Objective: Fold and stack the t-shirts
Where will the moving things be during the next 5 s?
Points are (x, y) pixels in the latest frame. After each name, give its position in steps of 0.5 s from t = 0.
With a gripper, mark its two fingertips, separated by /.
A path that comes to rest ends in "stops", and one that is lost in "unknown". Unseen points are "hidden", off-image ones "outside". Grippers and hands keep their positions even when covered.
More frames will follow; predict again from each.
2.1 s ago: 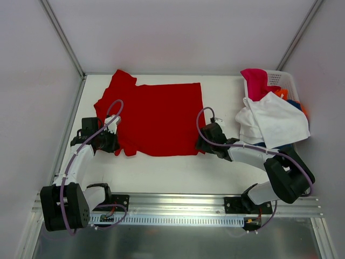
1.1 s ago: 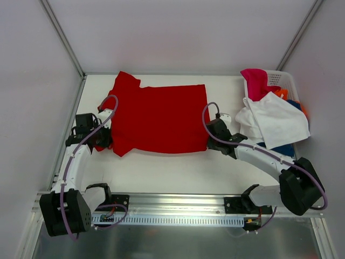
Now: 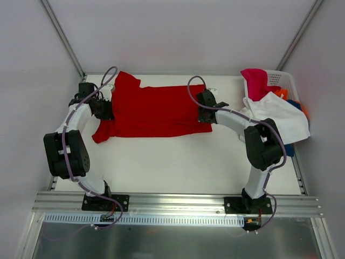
robot's left gripper: (113, 117)/(113, 117) (114, 113)/(115, 113) (115, 113)/(116, 114) (116, 112)/(116, 112) (116, 112)/(117, 112) (116, 109)/(117, 109) (107, 93)/(122, 96) (108, 92)/(122, 95) (113, 111)/(127, 113) (115, 115)/(128, 117) (115, 116)/(128, 117)
robot's right gripper: (204, 120)/(204, 120) (205, 118)/(205, 118) (204, 119)/(204, 119) (206, 115)/(206, 115) (196, 102)/(212, 105) (199, 87)/(215, 91) (201, 102)/(218, 104) (186, 104)/(202, 104) (193, 109)/(193, 109) (198, 118)/(198, 118) (200, 109)/(200, 109)

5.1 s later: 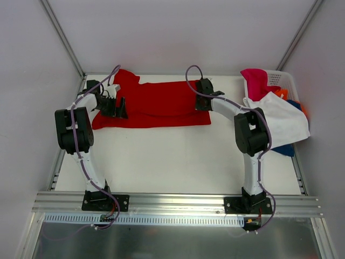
red t-shirt: (153, 102) (153, 102) (153, 102) (153, 102) (153, 102) (153, 102) (153, 102) (153, 102) (152, 106) (150, 112) (148, 121)
robot's left gripper: (115, 116)/(128, 117) (114, 117)/(127, 119) (99, 101)/(114, 103) (107, 107)/(119, 107) (95, 70)/(109, 74) (100, 75)/(113, 76) (114, 77)/(126, 76) (113, 90)/(126, 89) (116, 100)/(128, 98) (114, 112)/(127, 112) (111, 128)/(123, 133)
robot's right gripper: (200, 108)/(200, 108) (202, 97)/(208, 99) (209, 94)/(227, 98) (227, 131)/(247, 135) (214, 128)/(234, 131) (204, 134)/(221, 137) (196, 109)/(196, 109) (181, 101)/(181, 101) (190, 106)/(190, 106) (194, 118)/(194, 118) (204, 132)/(204, 132)

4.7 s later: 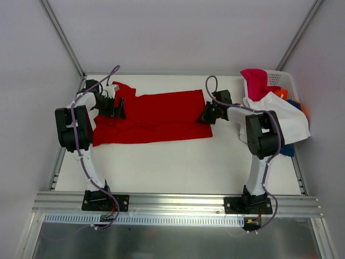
red t-shirt: (150, 115) (147, 124) stops
robot's left gripper: (113, 117)/(126, 118) (111, 130)/(123, 134) (90, 88)/(104, 91) (87, 106)/(98, 102) (88, 102)/(99, 97) (101, 97)/(113, 95) (103, 100)/(115, 99) (103, 100)/(112, 100) (103, 101)/(109, 101) (104, 100)/(104, 100) (105, 101)/(105, 101)
robot's right gripper: (196, 121)/(196, 121) (206, 137)/(206, 137) (201, 140)/(217, 142) (205, 144)/(221, 146) (207, 146)/(223, 148) (208, 147)/(225, 149) (210, 147)/(227, 149) (208, 145)/(225, 148) (209, 145)/(226, 147) (208, 143)/(226, 145) (185, 100)/(199, 104)

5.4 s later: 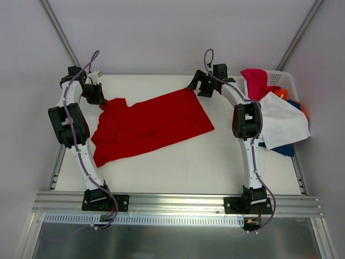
red t-shirt: (147, 126) (147, 126) (147, 126) (147, 126) (147, 126) (147, 126) (148, 128) (148, 132) (149, 136) stops
robot's left gripper: (107, 104)/(107, 104) (110, 105)/(110, 105) (115, 105)/(116, 105) (115, 105)/(116, 105) (115, 105)/(116, 105) (114, 105)/(114, 105) (111, 104)/(111, 104) (108, 120)/(108, 120) (103, 129)/(103, 129) (103, 134)/(103, 135) (101, 138)/(102, 138)
robot's right gripper: (187, 89)/(198, 95) (195, 80)/(204, 87) (181, 83)/(189, 90) (177, 85)/(186, 91) (184, 93)/(184, 93) (186, 95)/(186, 95) (190, 89)/(190, 89) (195, 102)/(195, 102) (199, 108)/(199, 108) (201, 111)/(201, 111) (202, 113)/(202, 113)

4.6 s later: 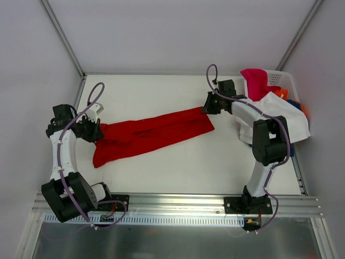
red t-shirt: (149, 137) (149, 137) (149, 138) (150, 138) (150, 138) (150, 138) (150, 138) (150, 137) (150, 136) (149, 129) (164, 122)
robot's left gripper: (103, 135)/(103, 135) (102, 138)/(102, 138) (101, 141)/(102, 141) (103, 149)/(103, 149) (102, 159)/(114, 166) (90, 143)/(105, 149) (103, 141)/(104, 141) (113, 149)/(113, 149) (108, 149)/(109, 149) (104, 132)/(104, 132) (121, 105)/(121, 105)
robot's right gripper: (202, 112)/(202, 112) (203, 114)/(203, 114) (205, 118)/(205, 118) (203, 120)/(218, 123) (204, 119)/(219, 123) (203, 117)/(218, 120) (193, 113)/(193, 113) (193, 118)/(193, 118) (194, 120)/(194, 120) (195, 127)/(204, 128) (199, 162)/(213, 159)

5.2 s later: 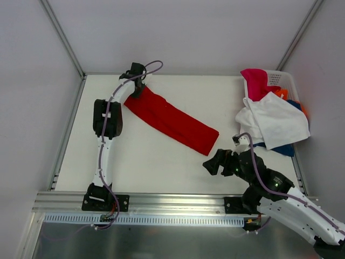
red t-shirt: (170, 121) (177, 118) (177, 116) (177, 116) (177, 116) (177, 116) (174, 121) (164, 140) (152, 142) (148, 141) (148, 141)
robot's left gripper: (134, 97)/(134, 97) (157, 81)/(160, 84) (158, 38)/(176, 50) (180, 117)/(180, 118) (191, 126)/(192, 126) (192, 135)/(192, 135) (187, 143)/(188, 144) (170, 166)/(171, 166) (138, 168)/(147, 181) (152, 116)/(164, 129) (124, 110)/(139, 117)
robot's right gripper: (204, 164)/(219, 162) (200, 168)/(217, 167) (194, 170)/(210, 167) (208, 168)/(224, 168) (207, 171)/(224, 171) (207, 172)/(223, 171) (208, 170)/(224, 170) (213, 169)/(229, 169) (213, 170)/(228, 170) (202, 170)/(220, 168) (181, 125)/(181, 125)

